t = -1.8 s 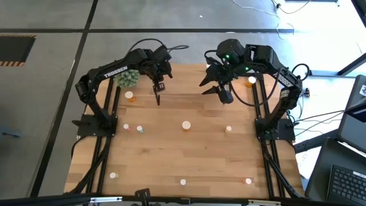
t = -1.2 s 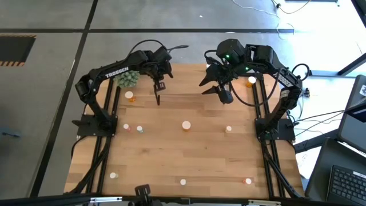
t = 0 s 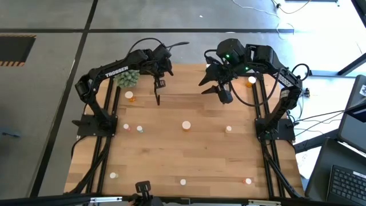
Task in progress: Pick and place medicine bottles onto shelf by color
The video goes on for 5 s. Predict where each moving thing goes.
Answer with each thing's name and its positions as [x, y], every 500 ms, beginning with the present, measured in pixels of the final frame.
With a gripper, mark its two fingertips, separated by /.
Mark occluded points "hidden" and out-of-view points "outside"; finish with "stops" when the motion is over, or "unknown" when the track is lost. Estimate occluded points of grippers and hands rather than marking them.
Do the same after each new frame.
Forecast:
robot's left gripper: [163, 74]/[163, 74] [163, 74]/[163, 74] [165, 77]/[165, 77] [166, 80]/[166, 80] [158, 89]/[158, 89] [150, 108]/[150, 108] [140, 112]/[140, 112] [141, 109]/[141, 109] [142, 107]/[142, 108] stops
robot's right gripper: [202, 94]/[199, 86] [202, 94]/[199, 86] [202, 94]/[199, 86] [201, 93]/[198, 85] [200, 93]/[198, 85] [205, 101]/[203, 93] [204, 103]/[204, 96] [206, 112]/[204, 104] [200, 116]/[198, 109] [197, 116]/[195, 108] [196, 114]/[195, 109]

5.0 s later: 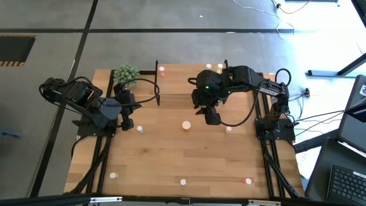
robot's right gripper: [196, 114]/[195, 109] [195, 116]/[193, 105] [191, 123]/[188, 113] [188, 130]/[185, 121] [187, 128]/[183, 120] [187, 128]/[184, 120] [187, 128]/[184, 120] [187, 128]/[184, 120] [185, 128]/[183, 120] [184, 130]/[183, 122] [183, 130]/[182, 119]

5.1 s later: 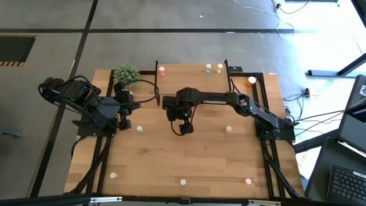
robot's right gripper: [184, 130]/[182, 119] [186, 132]/[184, 121] [185, 131]/[183, 120] [184, 130]/[182, 119] [190, 135]/[187, 124] [188, 132]/[186, 120] [187, 132]/[185, 121] [189, 134]/[187, 123] [187, 132]/[185, 122] [186, 131]/[185, 124] [186, 129]/[185, 122]

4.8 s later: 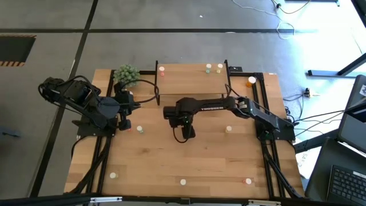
orange pill bottle with white cap: hidden hidden [185, 107] [186, 87] [185, 77] [181, 74] stops
robot's left gripper: [141, 106]/[141, 107] [141, 106]/[141, 107] [142, 105]/[142, 107] [146, 100]/[146, 102] [146, 97]/[146, 98] stops
robot's right gripper: [187, 130]/[185, 123] [186, 126]/[186, 118] [180, 110]/[183, 102] [180, 86]/[184, 78] [180, 79]/[184, 71] [177, 75]/[180, 67] [179, 70]/[183, 64] [178, 70]/[182, 64] [179, 71]/[183, 64] stops

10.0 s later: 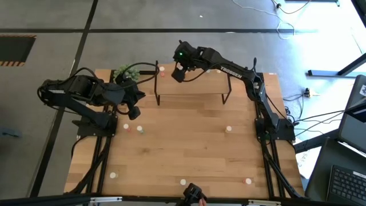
robot's right gripper: [176, 71]/[183, 62] [174, 64]/[182, 54] [182, 69]/[188, 58] [185, 94]/[187, 82] [177, 96]/[178, 89] [179, 91]/[180, 85] [181, 84]/[183, 79] [181, 82]/[183, 77] [182, 80]/[184, 75] [181, 78]/[184, 72] [180, 86]/[182, 80]

